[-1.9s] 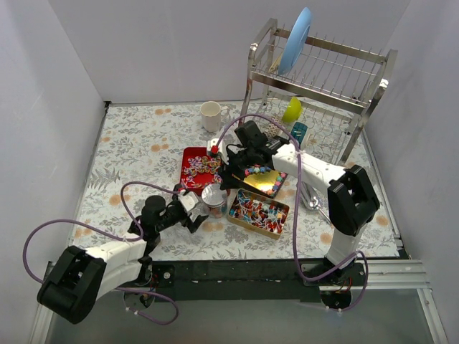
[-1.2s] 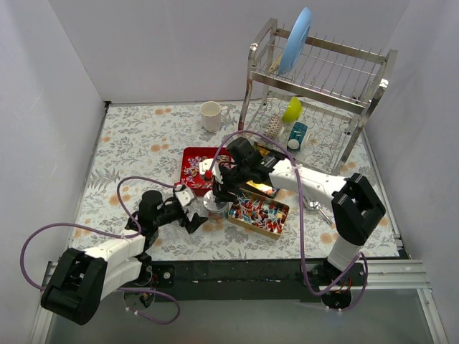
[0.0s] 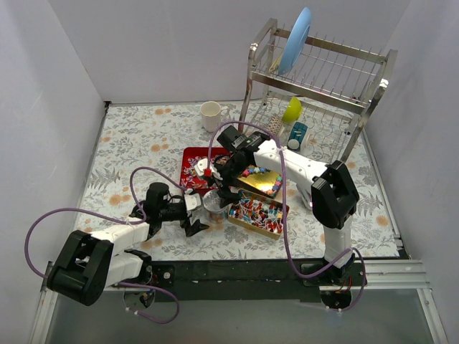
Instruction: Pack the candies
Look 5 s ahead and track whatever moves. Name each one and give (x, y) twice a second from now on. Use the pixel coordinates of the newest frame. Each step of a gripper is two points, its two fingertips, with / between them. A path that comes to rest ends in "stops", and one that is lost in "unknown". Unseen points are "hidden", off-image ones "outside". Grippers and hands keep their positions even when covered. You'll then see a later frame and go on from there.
clear candy jar with silver lid: (214, 204) (216, 204) (217, 205) (217, 203) (217, 201) (220, 197) stops
robot's left gripper: (204, 202)/(209, 226) (204, 202)/(210, 226) (203, 202)/(210, 225) (206, 190)/(217, 207) (199, 200)/(218, 206) (203, 203)/(221, 216) (209, 201)/(228, 214) (211, 199)/(229, 215) (211, 195)/(229, 211) (212, 199)/(229, 215) (210, 199)/(228, 214)
robot's right gripper: (220, 207)/(209, 186) (221, 211)/(208, 193) (223, 214)/(215, 193) (218, 211)/(216, 189) (219, 209)/(217, 188) (222, 205)/(222, 183) stops

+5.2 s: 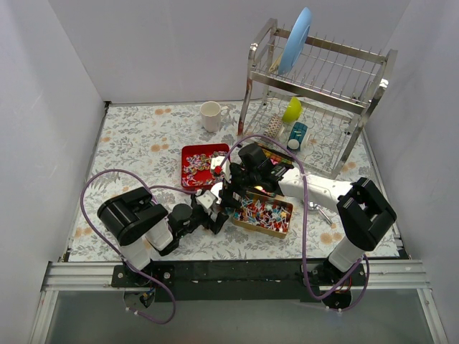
clear candy jar with silver lid: (222, 194) (224, 195) (226, 197) (228, 198) (229, 200) (230, 200) (231, 200) (232, 200) stops
gold tin of lollipops: (262, 214) (262, 214) (268, 217) (274, 221) stops
robot's left gripper: (213, 199)/(229, 216) (217, 197)/(232, 212) (220, 199)/(234, 215) (222, 199)/(235, 216) (224, 201)/(236, 218) (225, 200)/(237, 217) stops
robot's right gripper: (221, 205)/(223, 183) (220, 205)/(223, 184) (227, 207)/(228, 185) (246, 221)/(248, 202) (234, 181)/(235, 168) (230, 186)/(231, 179) (234, 190)/(234, 187) (247, 204)/(248, 201) (234, 177)/(235, 172) (228, 187)/(229, 182) (233, 190)/(233, 187)

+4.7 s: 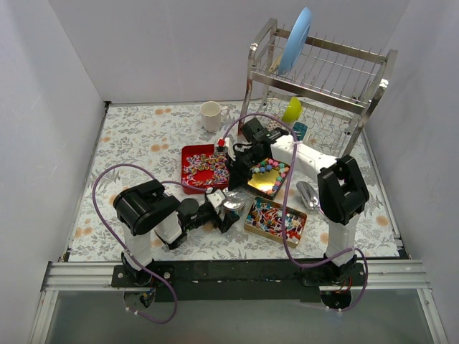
clear candy jar with silver lid: (233, 201) (236, 202) (237, 200) (236, 197) (235, 196) (235, 196) (235, 198) (230, 207) (226, 213) (221, 208) (216, 197)
robot's left gripper: (227, 199)/(239, 216) (230, 200)/(242, 218) (231, 201)/(242, 218) (229, 196)/(241, 213) (229, 196)/(241, 213) (229, 196)/(241, 213) (230, 196)/(243, 214) (218, 212)/(232, 227) (214, 218)/(228, 233) (218, 207)/(234, 224) (211, 203)/(230, 217)
robot's right gripper: (229, 188)/(229, 185) (237, 192)/(237, 188) (245, 197)/(245, 190) (245, 193)/(238, 172) (240, 205)/(228, 185) (240, 203)/(229, 184) (237, 205)/(232, 185) (234, 214)/(231, 196) (231, 220)/(227, 202) (228, 212)/(228, 192) (224, 203)/(227, 183)

